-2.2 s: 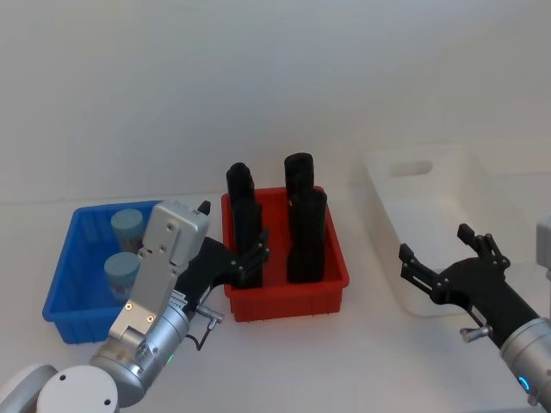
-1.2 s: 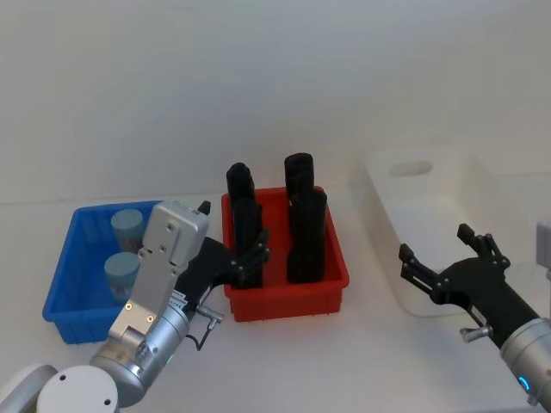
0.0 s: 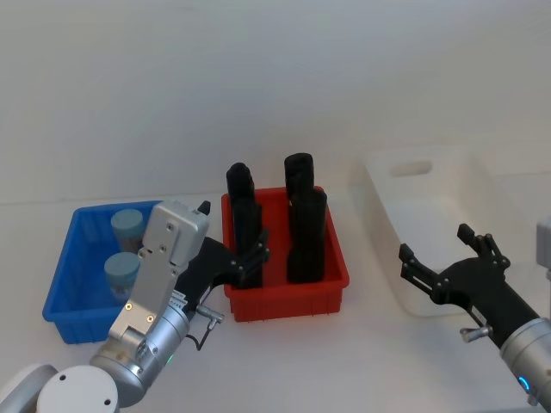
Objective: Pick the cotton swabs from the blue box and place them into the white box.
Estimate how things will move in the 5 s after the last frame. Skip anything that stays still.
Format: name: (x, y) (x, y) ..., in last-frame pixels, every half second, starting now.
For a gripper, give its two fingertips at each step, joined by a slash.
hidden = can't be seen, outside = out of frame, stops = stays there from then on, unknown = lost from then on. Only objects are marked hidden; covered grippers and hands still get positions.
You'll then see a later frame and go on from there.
cotton swab jar with blue lid: (124, 278) (124, 278) (124, 278) hidden hidden (124, 278) (124, 278) (124, 278) (124, 277) (125, 274) (129, 252)
robot's left gripper: (206, 209)/(262, 235) (206, 209)/(262, 235) (190, 213)/(246, 237) (155, 223)/(209, 241) (126, 234)/(180, 248) (105, 240)/(157, 252) (95, 246)/(144, 257) (92, 256)/(140, 265) (95, 262)/(140, 270) (105, 259)/(137, 265) (106, 234)/(139, 242)

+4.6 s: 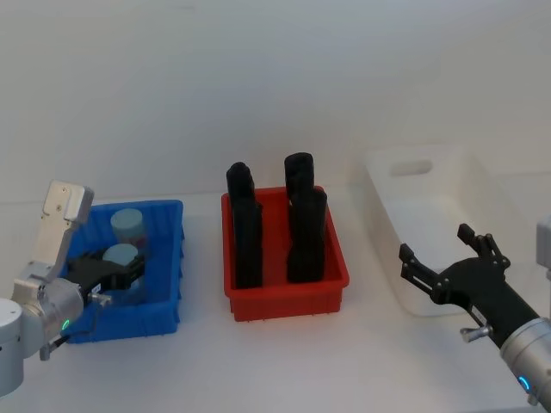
cotton swab jar with blue lid: (125, 273) (130, 247) (154, 229) (191, 220) (241, 225) (260, 228) (272, 229) (281, 231) stops
robot's left gripper: (105, 255)/(137, 262) (109, 226)/(142, 235) (133, 202)/(164, 216) (174, 192)/(202, 209) (229, 195)/(253, 213) (257, 197)/(279, 216) (265, 198)/(287, 217) stops
robot's right gripper: (403, 249)/(459, 229) (403, 249)/(459, 229) (403, 249)/(459, 229) (403, 249)/(459, 229) (403, 249)/(459, 229) (402, 250)/(457, 230) (373, 260)/(425, 231) (326, 279)/(372, 237) (293, 286)/(333, 241) (282, 275)/(323, 235) (267, 265)/(309, 227)

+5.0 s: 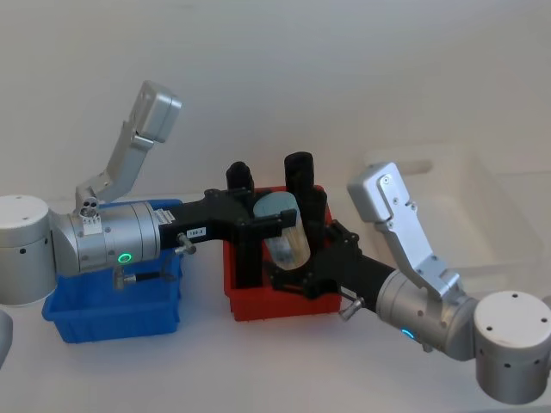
cotton swab jar with blue lid: (282, 231) (277, 231) (279, 232) (290, 230) (342, 219) (378, 213) (415, 207) (439, 217) (422, 262) stops
robot's right gripper: (267, 265)/(309, 227) (249, 262)/(284, 231) (249, 259)/(277, 235) (263, 255)/(292, 232) (319, 238)/(351, 218) (399, 221)/(434, 208) (433, 213)/(467, 203) (417, 216)/(454, 204) (408, 212)/(455, 196) (414, 189)/(464, 172) (415, 192)/(466, 175)

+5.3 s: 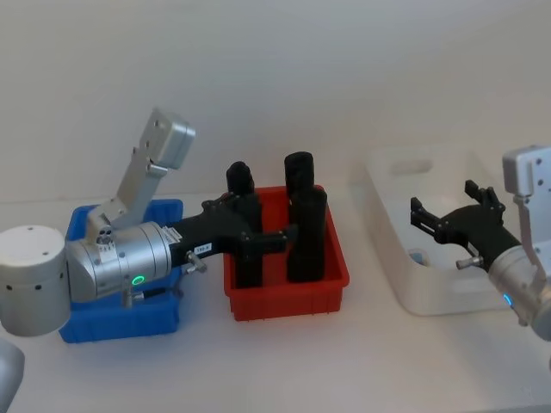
robot's left gripper: (255, 202)/(292, 232) (243, 206)/(286, 237) (232, 208)/(279, 238) (217, 209)/(270, 237) (206, 209)/(262, 235) stops
robot's right gripper: (414, 202)/(465, 185) (410, 223)/(464, 205) (405, 243)/(460, 224) (403, 250)/(459, 230) (403, 249)/(459, 229) (403, 249)/(459, 230) (401, 250)/(457, 228) (382, 243)/(433, 219) (345, 229)/(390, 202) (309, 224)/(348, 197) (291, 224)/(327, 198)

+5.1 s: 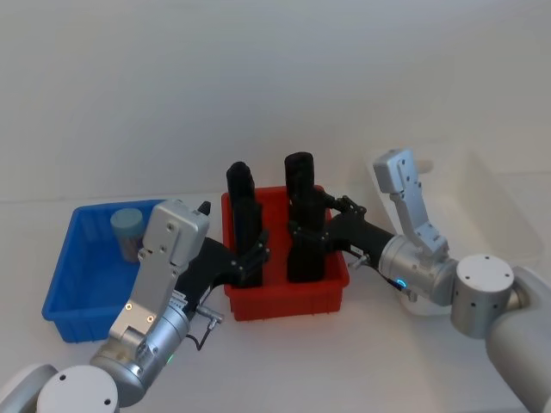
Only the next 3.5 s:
black folded umbrella: (307, 236) (304, 236) (309, 218) (328, 183) (373, 158) (416, 176) (437, 222) (444, 233)
robot's right gripper: (288, 224)/(323, 199) (288, 219)/(308, 204) (296, 199)/(311, 188) (320, 161)/(334, 153) (367, 130)/(384, 123) (421, 127)/(440, 122) (431, 135)/(473, 125) (431, 138)/(486, 126)

